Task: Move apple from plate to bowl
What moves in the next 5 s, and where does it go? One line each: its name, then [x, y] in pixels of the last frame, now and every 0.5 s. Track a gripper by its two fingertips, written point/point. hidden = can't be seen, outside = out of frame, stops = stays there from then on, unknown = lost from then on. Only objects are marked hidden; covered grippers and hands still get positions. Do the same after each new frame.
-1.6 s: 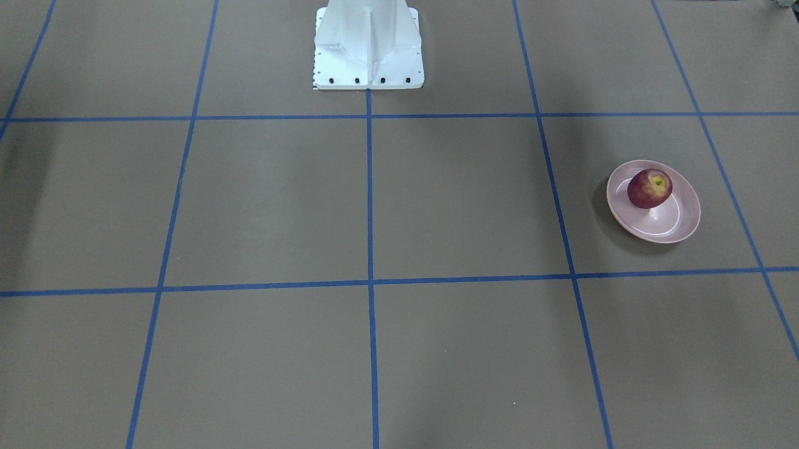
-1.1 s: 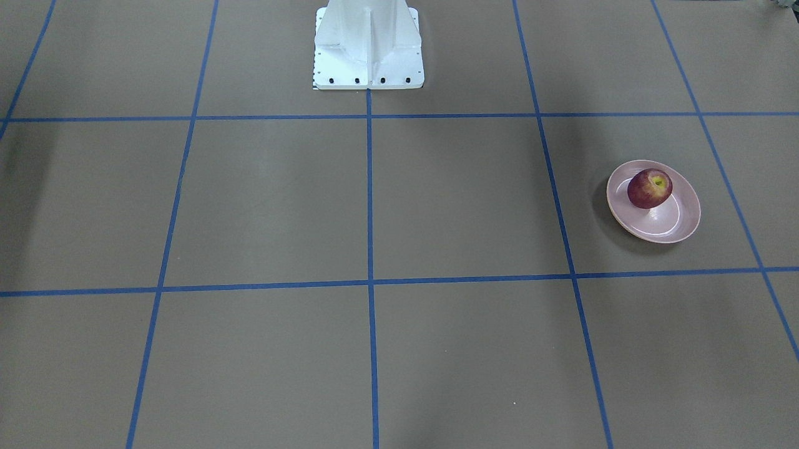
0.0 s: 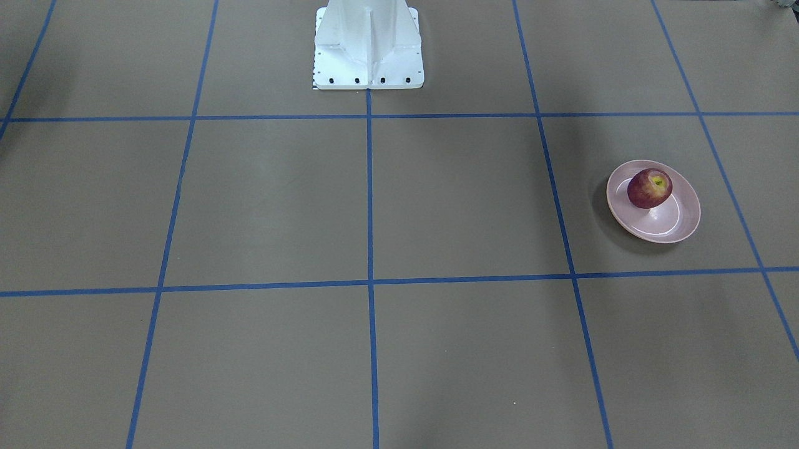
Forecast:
small pink bowl: hidden hidden hidden hidden hidden hidden hidden [18, 223] [167, 221] [316, 220] [353, 212]
robot's right gripper: outside outside outside outside outside outside outside outside [129, 244]/[128, 244] [293, 214]/[291, 213] [351, 195]/[349, 194]

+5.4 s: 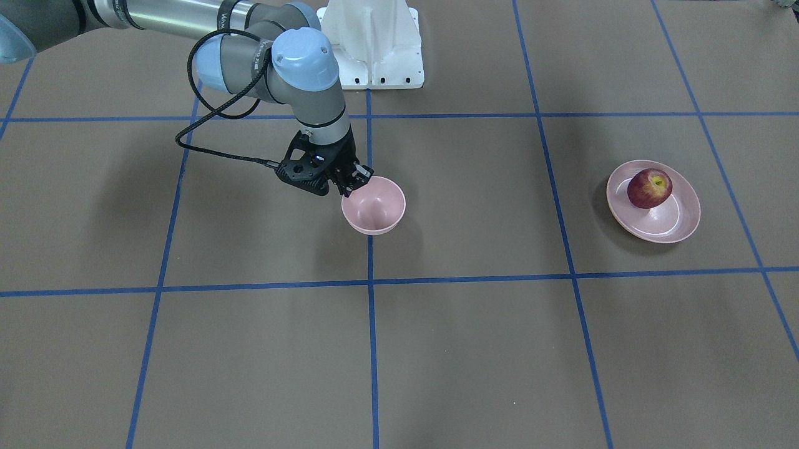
robot's left gripper: outside outside outside outside outside outside outside [777, 205]/[727, 190] [709, 203]/[665, 190] [681, 201]/[639, 188] [671, 197]/[631, 185]
robot's right gripper: [353, 196]/[351, 195] [352, 195]/[350, 194] [352, 192]/[350, 192] [360, 197]/[337, 191] [319, 225]/[273, 217] [136, 275]/[78, 272] outside outside outside stops

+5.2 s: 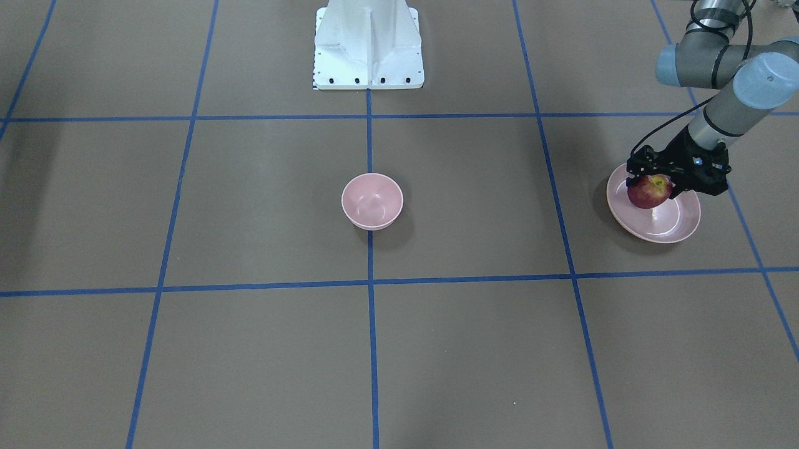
red apple: [649, 188] [645, 187] [614, 184] [533, 179] [466, 180] [420, 189] [374, 198] stops
robot's left gripper: [668, 197]/[629, 185] [661, 197]/[627, 187] [649, 191]/[614, 180] [584, 187]/[544, 179] [452, 178]/[412, 177] [395, 186]/[357, 187] [390, 199]/[353, 199] [392, 199]/[353, 199] [390, 196]/[346, 195] [449, 196]/[404, 190] [599, 222]/[550, 210]

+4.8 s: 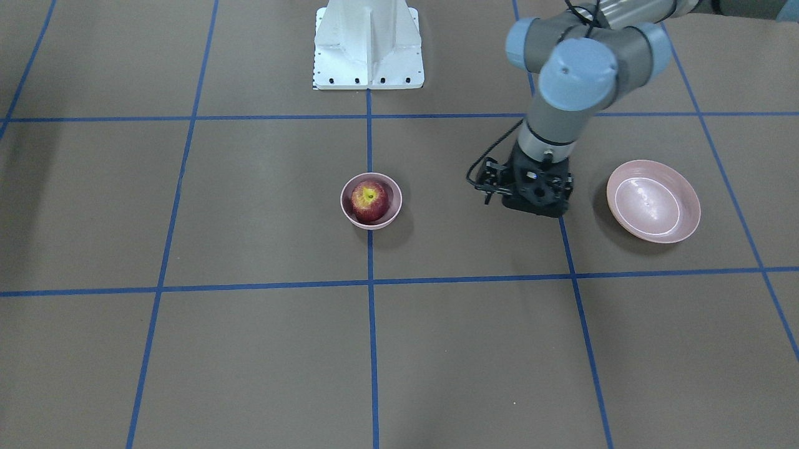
robot's left gripper: [532, 211]/[485, 201] [718, 224]/[664, 209] outside outside outside outside stops

